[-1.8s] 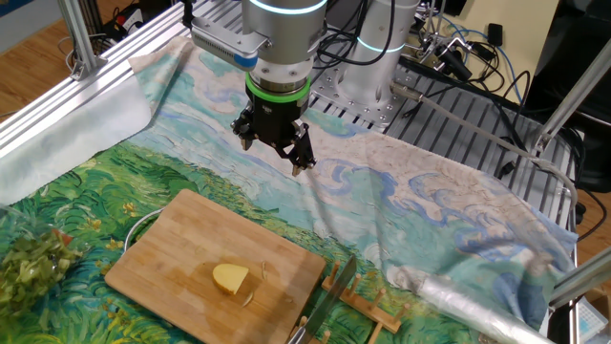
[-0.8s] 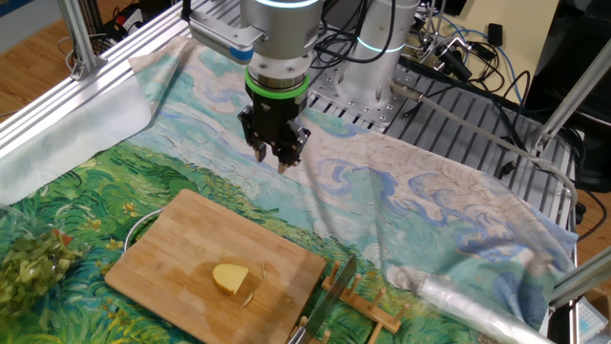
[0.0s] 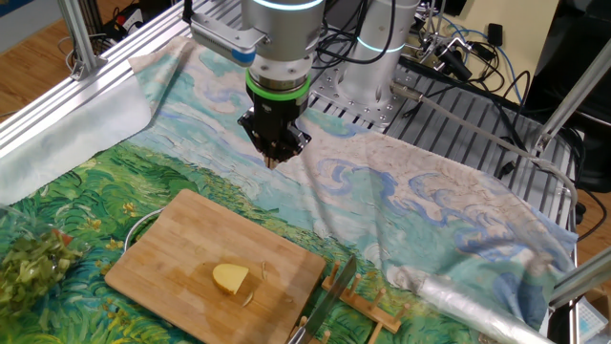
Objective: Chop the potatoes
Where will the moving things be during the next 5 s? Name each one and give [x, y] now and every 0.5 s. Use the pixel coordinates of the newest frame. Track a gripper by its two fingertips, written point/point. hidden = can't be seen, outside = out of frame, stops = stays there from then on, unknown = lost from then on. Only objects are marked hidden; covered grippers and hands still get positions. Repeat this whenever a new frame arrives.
gripper: [273, 163]/[273, 163] [273, 163]/[273, 163] [273, 164]/[273, 164] [272, 164]/[272, 164] [273, 164]/[273, 164] [273, 164]/[273, 164] [273, 164]/[273, 164] [273, 164]/[273, 164] [273, 164]/[273, 164] [276, 174]/[276, 174] [287, 204]/[287, 204]

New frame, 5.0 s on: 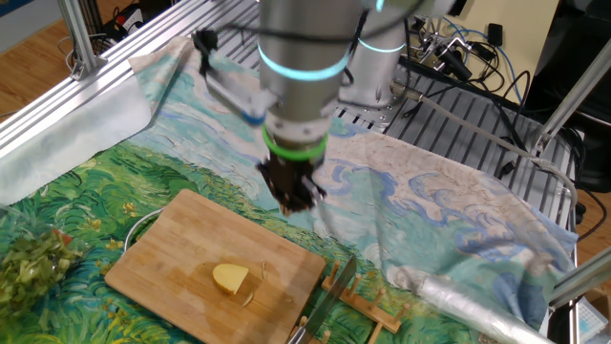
gripper: [289, 210]/[289, 210] [299, 238]/[299, 238] [306, 259]/[306, 259] [310, 271]/[310, 271] [309, 273]/[309, 273] [309, 274]/[309, 274] [308, 273]/[308, 273] [309, 272]/[309, 272] [313, 276]/[312, 276] [327, 289]/[317, 282] [331, 297]/[322, 290]

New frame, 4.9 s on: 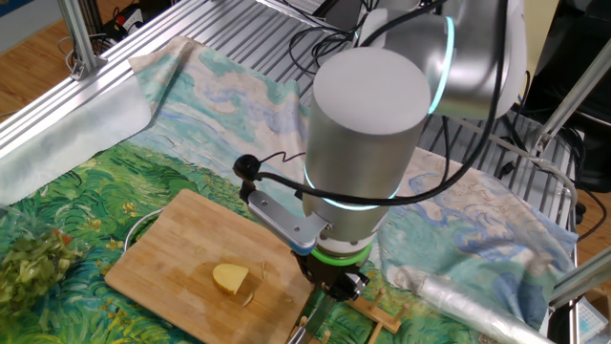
gripper: [331, 293]/[321, 286] [332, 306]/[323, 299] [331, 314]/[322, 307] [329, 315]/[319, 309] [327, 319]/[318, 312] [328, 320]/[319, 313] [329, 319]/[320, 313] [327, 318]/[326, 317] [332, 317]/[332, 316] [335, 304]/[334, 304] [337, 296]/[336, 296]

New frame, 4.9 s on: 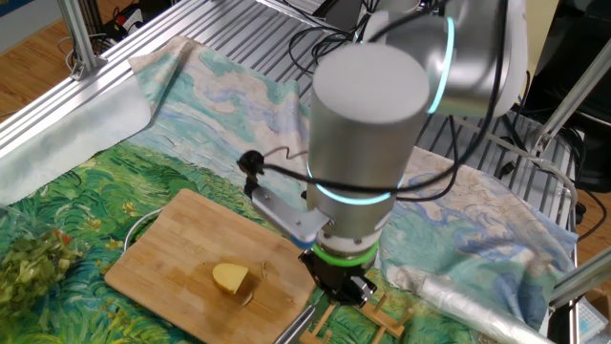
steel kitchen knife: [323, 295] [308, 294] [293, 293] [270, 290] [245, 288] [229, 287] [221, 290] [217, 293] [218, 296] [224, 298] [231, 303]
gripper: [336, 298]/[335, 297] [334, 288]/[334, 287] [314, 282]/[314, 282] [285, 276]/[284, 275] [262, 273]/[261, 273] [248, 273]/[247, 273] [242, 279]/[241, 278] [234, 282]/[233, 282] [232, 286]/[231, 286] [239, 292]/[238, 291] [245, 300]/[244, 299]

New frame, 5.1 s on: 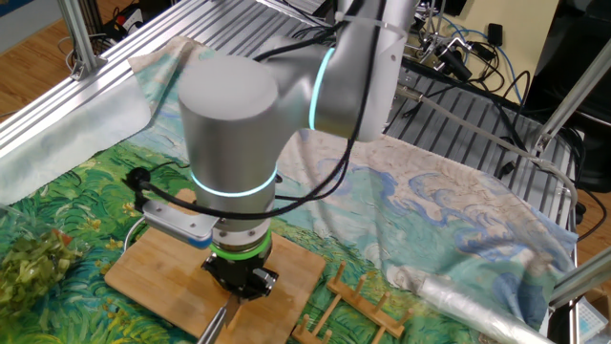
steel kitchen knife: [231, 303] [232, 304] [230, 303] [222, 299] [213, 297] [213, 297] [214, 296] [214, 295] [216, 292] stops
gripper: [245, 299]/[244, 299] [245, 301]/[244, 301] [245, 300]/[244, 300] [239, 292]/[238, 292] [230, 289]/[229, 289] [230, 287]/[229, 287] [230, 287]/[229, 287] [229, 288]/[228, 288] [229, 287]/[229, 287] [233, 279]/[232, 278] [233, 276]/[233, 276]

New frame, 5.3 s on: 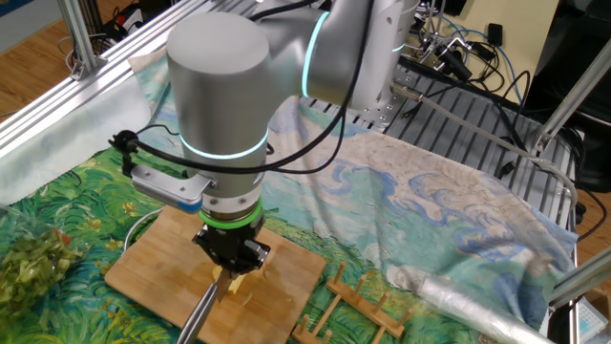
steel kitchen knife: [219, 286] [223, 284] [225, 284] [226, 282] [226, 279] [226, 278] [231, 283] [235, 284] stops
gripper: [236, 275]/[235, 274] [240, 273]/[240, 272] [240, 274]/[239, 273] [243, 274]/[242, 274] [241, 271]/[241, 270] [243, 265]/[242, 265] [245, 266]/[244, 266] [250, 276]/[249, 276] stops

